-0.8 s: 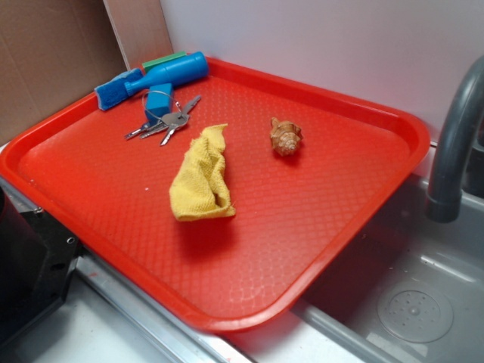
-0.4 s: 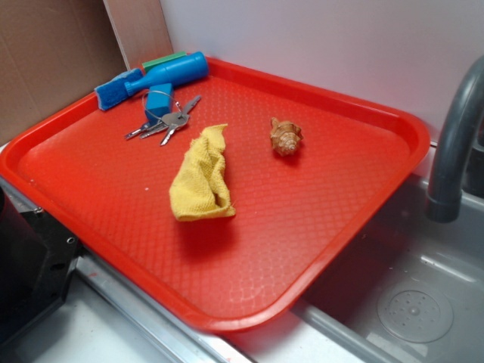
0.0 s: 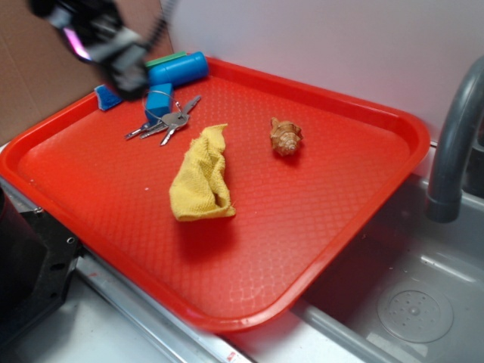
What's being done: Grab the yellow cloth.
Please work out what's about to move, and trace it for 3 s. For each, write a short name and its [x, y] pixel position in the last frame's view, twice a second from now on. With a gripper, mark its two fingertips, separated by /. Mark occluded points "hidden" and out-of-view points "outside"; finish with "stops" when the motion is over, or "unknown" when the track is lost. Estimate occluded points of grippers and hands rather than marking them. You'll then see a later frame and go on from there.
yellow cloth: [201, 180] [197, 178] [193, 177] [94, 106] [25, 17] [60, 18] [123, 45]
robot's right gripper: [109, 68]/[141, 96] [169, 151]/[231, 174] [160, 170]/[209, 180] [107, 92]/[126, 97] outside outside [138, 11]/[152, 17]

